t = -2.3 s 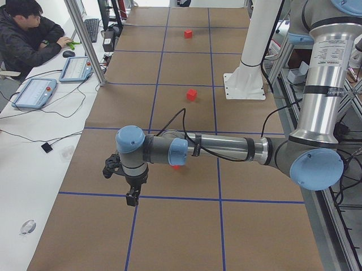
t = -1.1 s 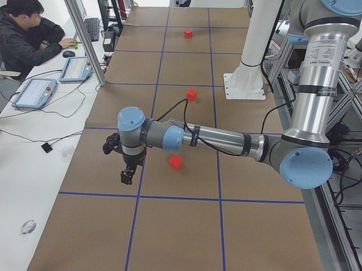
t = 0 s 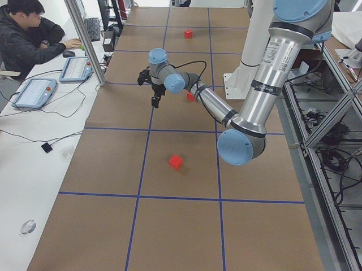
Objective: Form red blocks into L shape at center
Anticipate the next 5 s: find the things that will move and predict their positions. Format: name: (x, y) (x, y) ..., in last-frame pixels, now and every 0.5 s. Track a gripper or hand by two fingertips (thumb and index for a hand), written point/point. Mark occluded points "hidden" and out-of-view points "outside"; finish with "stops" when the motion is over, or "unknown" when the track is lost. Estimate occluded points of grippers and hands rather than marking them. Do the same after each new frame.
red cube: (192, 95) (192, 95) (192, 95) (192, 95) (192, 95) (192, 95) (192, 95) (192, 95) (192, 95) (191, 94) (184, 89)
person's hand: (76, 45)/(81, 42) (76, 44)/(81, 41) (76, 44)/(81, 41) (74, 43)/(79, 41) (61, 40)/(64, 42) (56, 39)/(59, 43) (54, 40)/(57, 44) stops
robot's left gripper: (162, 105)/(167, 93) (182, 89)/(186, 79) (190, 82)/(192, 74) (187, 85)/(191, 76) (185, 87)/(190, 78) (192, 92)/(196, 83) (192, 95)/(196, 86) (191, 96)/(195, 87) (189, 97)/(193, 88) (189, 98)/(193, 90) (189, 96)/(191, 91)

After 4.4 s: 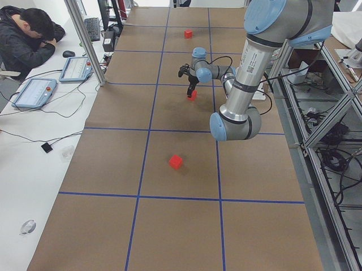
red cube: (192, 95) (186, 90) (179, 85) (173, 82) (168, 82) (162, 81) stops
robot's left gripper: (189, 98)/(193, 90) (189, 97)/(192, 92) (183, 91)/(184, 85) (168, 82)/(168, 76) (161, 83)/(162, 78) (160, 84)/(161, 79) (163, 83)/(163, 78) (163, 85)/(163, 80) (164, 84)/(165, 76) (153, 73)/(153, 64) (146, 67)/(146, 57)

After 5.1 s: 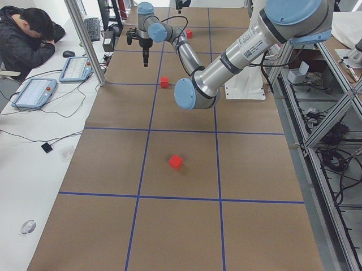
robot's left gripper: (146, 67)/(146, 57) (146, 68)/(147, 58) (146, 70)/(147, 60) (147, 72)/(147, 62) (147, 74)/(147, 64) (147, 76)/(147, 66) stops
robot's right gripper: (180, 14)/(177, 10) (184, 16)/(181, 13) (187, 23)/(183, 19) (190, 28)/(186, 24) (192, 32)/(187, 28) (192, 34)/(187, 30) (191, 34)/(186, 30) stops

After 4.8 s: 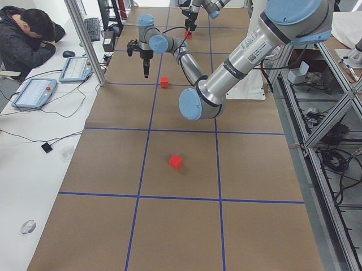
red cube: (188, 34) (180, 34) (171, 33) hidden hidden hidden hidden (177, 77) hidden hidden hidden
robot's left gripper: (146, 78)/(147, 68) (146, 78)/(147, 68) (144, 79)/(145, 69) (138, 84)/(140, 74) (131, 94)/(134, 84) (128, 102)/(132, 92) (129, 108)/(133, 97) stops
robot's right gripper: (189, 35)/(186, 33) (188, 34)/(185, 32) (176, 33)/(173, 32) (162, 42)/(161, 40) (166, 61)/(165, 58) (174, 72)/(173, 69) (176, 77)/(176, 73) (175, 80)/(175, 75) (174, 80)/(174, 75) (172, 80)/(172, 76) (171, 81)/(171, 76)

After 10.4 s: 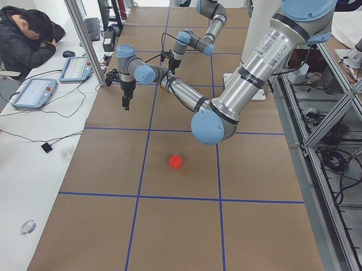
robot's left gripper: (127, 110)/(131, 99) (130, 114)/(134, 103) (147, 136)/(150, 124) (161, 158)/(165, 143) (164, 161)/(171, 147) (167, 162)/(175, 149) (169, 167)/(177, 155) (170, 168)/(179, 156) (172, 168)/(180, 156) (171, 167)/(179, 156) (172, 164)/(177, 157)
robot's right gripper: (168, 82)/(168, 74) (161, 74)/(162, 68) (155, 62)/(156, 56) (156, 60)/(156, 54) (156, 60)/(156, 54) stops

